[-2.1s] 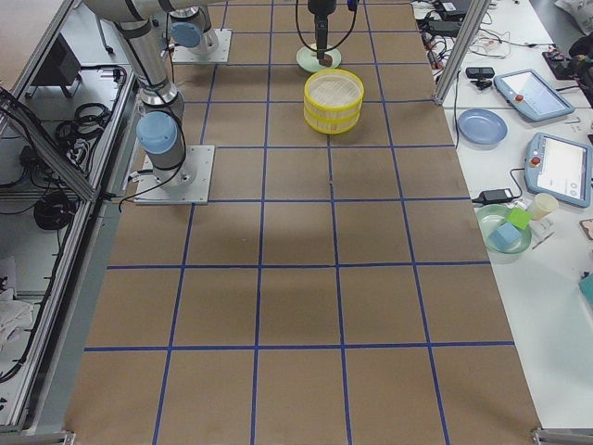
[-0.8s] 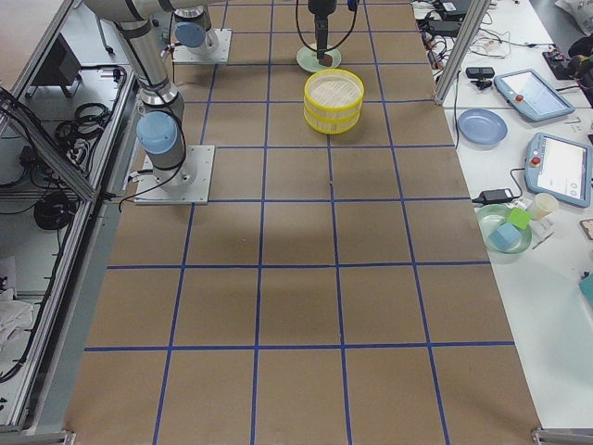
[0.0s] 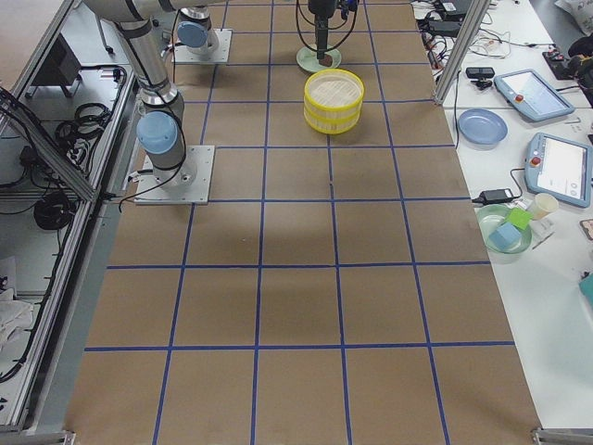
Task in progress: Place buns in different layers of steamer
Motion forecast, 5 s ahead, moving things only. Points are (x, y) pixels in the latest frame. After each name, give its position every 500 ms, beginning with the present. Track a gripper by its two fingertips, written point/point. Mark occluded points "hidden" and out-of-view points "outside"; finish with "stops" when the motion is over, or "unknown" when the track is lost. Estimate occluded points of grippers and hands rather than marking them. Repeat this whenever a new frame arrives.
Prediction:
white bun: hidden hidden hidden hidden hidden (332, 38) (331, 48) (330, 56) stops
robot's left gripper: (316, 36)/(316, 44) (314, 41)/(314, 49) (313, 44)/(313, 51) (313, 47)/(313, 49) (319, 39)/(319, 39) (326, 35)/(326, 36) (325, 50)/(325, 51) stops
robot's right gripper: (319, 42)/(321, 59) (319, 42)/(321, 59) (319, 42)/(321, 59) (319, 42)/(321, 59) (319, 42)/(321, 59) (319, 42)/(321, 59) (319, 42)/(321, 59) (319, 42)/(321, 59) (319, 42)/(321, 59) (320, 45)/(321, 62) (338, 80)/(338, 97)

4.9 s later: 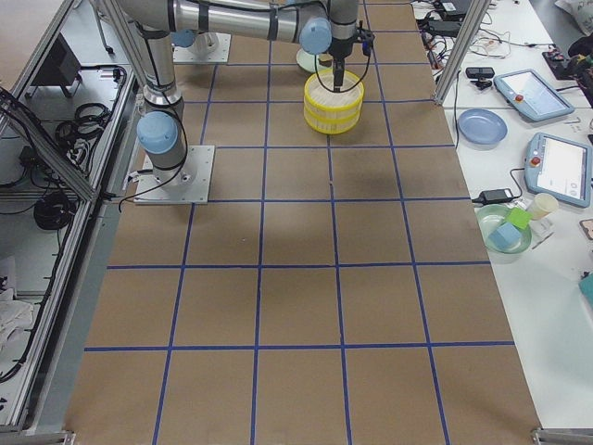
yellow steamer layer with slatted base: (334, 95) (334, 95) (330, 89) (327, 84) (321, 85) (311, 102) (307, 105) stops
robot's left gripper: (323, 53)/(323, 53) (322, 53)/(322, 53) (322, 53)/(322, 54) (322, 53)/(322, 53) (322, 55)/(322, 56) (335, 62)/(336, 63) (348, 76)/(349, 77) (345, 87)/(350, 87) (340, 84)/(353, 85) (343, 71)/(352, 74) (335, 48)/(338, 58)
robot's right gripper: (336, 75)/(336, 92) (343, 102)/(343, 117) (341, 112)/(341, 114) (332, 100)/(332, 102) (321, 102)/(321, 104) (314, 125)/(315, 127) (311, 128)/(311, 131) stops

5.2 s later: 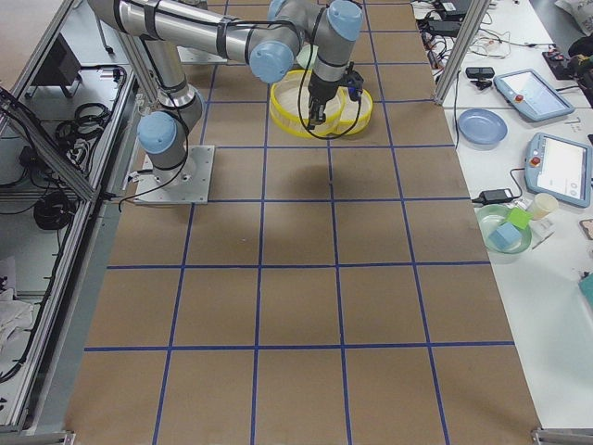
yellow steamer layer with slatted base: (308, 104) (317, 96) (325, 89) (336, 92) (347, 94) (346, 95) (344, 96) stops
robot's left gripper: (330, 41)/(330, 54) (326, 46)/(326, 57) (320, 54)/(320, 65) (319, 58)/(319, 64) (320, 59)/(320, 60) (325, 49)/(325, 51) (331, 40)/(331, 41) stops
robot's right gripper: (310, 126)/(311, 129) (312, 119)/(312, 121) (324, 106)/(324, 108) (341, 108)/(341, 109) (347, 112)/(347, 113) (344, 112)/(344, 114) (343, 114)/(343, 116) (347, 110)/(347, 112) (343, 113)/(343, 115) stops

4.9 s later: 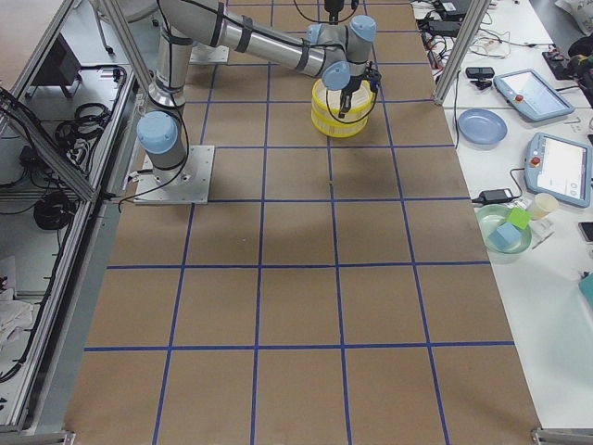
brown bun: hidden hidden hidden hidden (345, 44) (346, 58) (345, 75) (344, 92) stops
robot's left gripper: (332, 38)/(332, 40) (332, 38)/(332, 40) (332, 38)/(332, 40) (334, 39)/(334, 41) (340, 46)/(340, 47) (339, 64)/(340, 65) (335, 81)/(337, 82) (334, 76)/(343, 82) (345, 36)/(351, 44) outside/(339, 4) outside
robot's right gripper: (340, 115)/(340, 117) (339, 113)/(339, 117) (336, 74)/(336, 90) (322, 40)/(323, 58) (313, 35)/(315, 53) stops

